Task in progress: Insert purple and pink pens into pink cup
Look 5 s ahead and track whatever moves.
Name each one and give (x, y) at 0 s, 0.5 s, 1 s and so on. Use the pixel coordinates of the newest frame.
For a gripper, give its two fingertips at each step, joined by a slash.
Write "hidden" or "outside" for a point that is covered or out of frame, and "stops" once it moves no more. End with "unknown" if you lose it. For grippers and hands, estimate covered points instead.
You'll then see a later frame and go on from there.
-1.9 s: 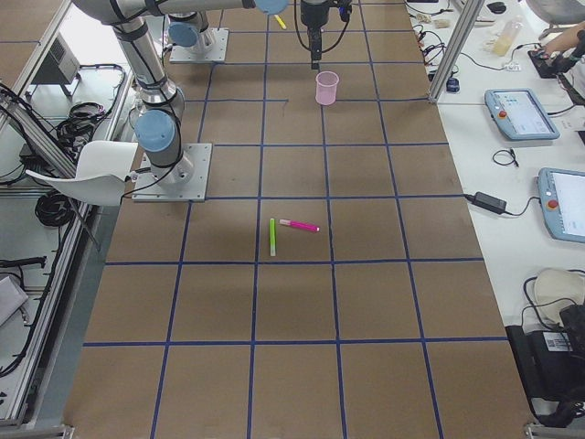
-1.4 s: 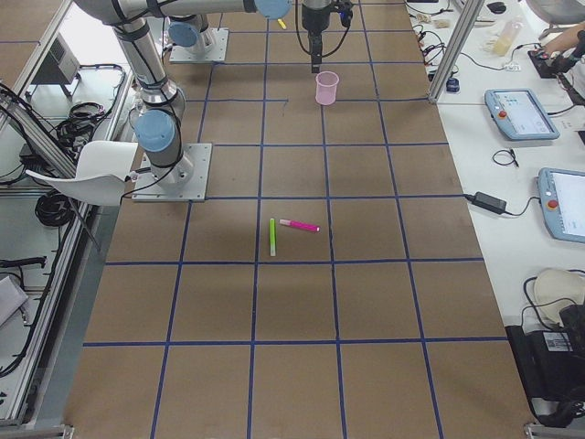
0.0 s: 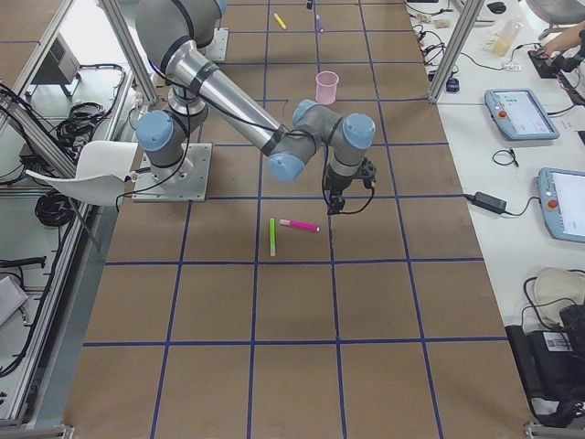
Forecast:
pink pen: (300, 225) (300, 225) (300, 225) (302, 227) (303, 229) (335, 204) (340, 152) (338, 95) (334, 64) (328, 78) (328, 84)
right gripper: (331, 214)/(339, 209) (323, 230)/(329, 224) (317, 237)/(323, 230) (319, 235)/(322, 230) (321, 233)/(322, 229) (352, 204)/(353, 199) (354, 148)/(354, 145) (349, 88)/(347, 85) (342, 55)/(339, 52) (338, 65)/(335, 62) (345, 68)/(347, 64)
left gripper: (308, 9)/(313, 4) (307, 14)/(320, 7) (309, 20)/(326, 17) (313, 22)/(324, 20) (316, 24)/(322, 23) (316, 26)/(322, 25) (319, 28)/(324, 27) (322, 29)/(327, 28) (325, 31)/(329, 30) (326, 32)/(331, 32) (330, 31)/(334, 30)

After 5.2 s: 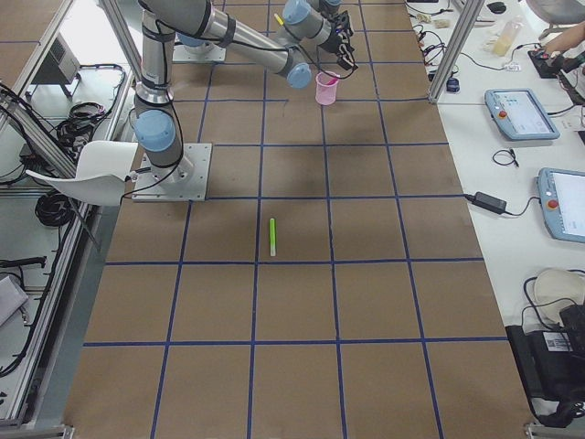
purple pen: hidden hidden hidden hidden (335, 54) (329, 62) (326, 72) (329, 82) stops
right gripper: (348, 69)/(352, 65) (351, 69)/(352, 64) (352, 69)/(352, 64) (340, 68)/(341, 63) (331, 68)/(332, 63) (331, 72)/(332, 66) stops
left gripper: (331, 30)/(335, 29) (337, 30)/(341, 29) (341, 30)/(346, 29) (337, 37)/(341, 36) (332, 43)/(336, 42) (327, 50)/(331, 50) (322, 54)/(329, 54) (321, 53)/(336, 52) (321, 51)/(338, 50) outside outside

